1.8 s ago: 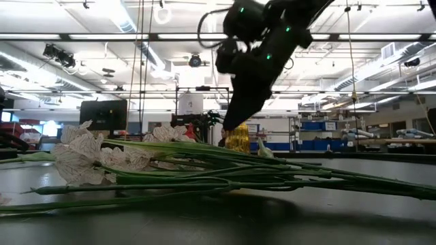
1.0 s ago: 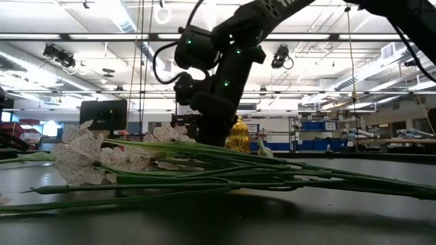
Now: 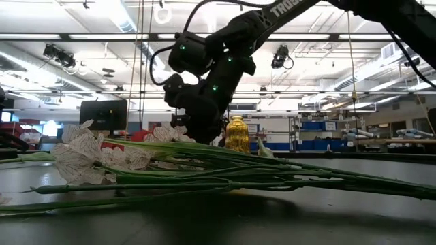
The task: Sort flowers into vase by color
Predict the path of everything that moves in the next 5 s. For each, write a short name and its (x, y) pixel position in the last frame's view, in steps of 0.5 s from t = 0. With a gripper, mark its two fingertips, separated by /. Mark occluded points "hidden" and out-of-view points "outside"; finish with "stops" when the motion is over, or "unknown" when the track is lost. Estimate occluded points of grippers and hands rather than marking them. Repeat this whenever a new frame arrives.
red flower stem: (172, 146) (173, 85) (174, 35) hidden hidden hidden hidden hidden hidden hidden hidden
robot's right gripper: (187, 164)/(187, 164) (172, 99)/(173, 100) (192, 31)/(193, 33) outside outside outside outside outside outside outside outside

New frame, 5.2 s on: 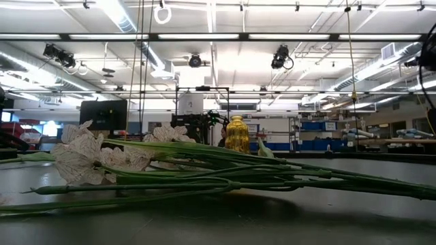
red flower stem: hidden hidden hidden hidden hidden (316, 99) (296, 137) (287, 146) stops
red flower stem with long leaves: hidden hidden (399, 3) (406, 150) (402, 150) (404, 151) (407, 148) (406, 149) (402, 152) stops
clear glass vase: hidden hidden hidden hidden hidden (387, 143) (351, 143) (373, 143) (399, 142) (404, 142) (399, 142)
robot's right gripper: outside outside outside outside (342, 16)/(342, 19) (297, 105)/(299, 107) (282, 120)/(290, 132) (267, 93)/(276, 108) (286, 44)/(302, 54) (376, 2)/outside (384, 90)/outside

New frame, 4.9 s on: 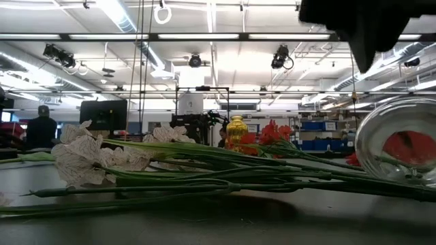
red flower stem with long leaves: (402, 152) (399, 154) (402, 154) (394, 156) (381, 152) (340, 108) hidden hidden hidden hidden hidden
clear glass vase: (403, 142) (386, 144) (414, 145) (426, 141) (430, 136) (419, 77) hidden hidden hidden hidden hidden
robot's right gripper: (378, 70)/outside (379, 139)/outside (420, 168)/outside outside (435, 173)/outside (403, 92)/(435, 95) outside/(410, 10) outside outside outside outside

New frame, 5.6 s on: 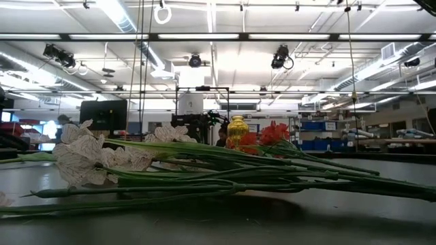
robot's right gripper: outside outside outside outside outside outside outside outside outside (254, 14)/(264, 30) (270, 99)/(285, 109)

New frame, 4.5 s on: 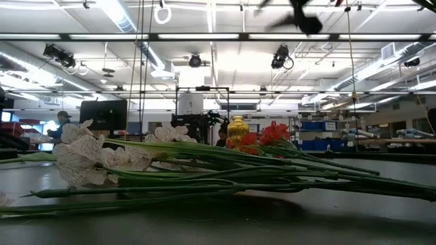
red flower stem: (288, 147) (288, 147) (288, 148) (289, 149) (293, 149) (290, 121) (283, 73) (275, 26) hidden hidden hidden
robot's right gripper: (254, 14)/(264, 30) (270, 99)/(285, 109) (275, 123)/(295, 133) (284, 152)/(299, 155) (282, 156)/(289, 157) (280, 137)/(281, 137) (267, 91)/(268, 91) (260, 31)/(260, 33) outside outside outside

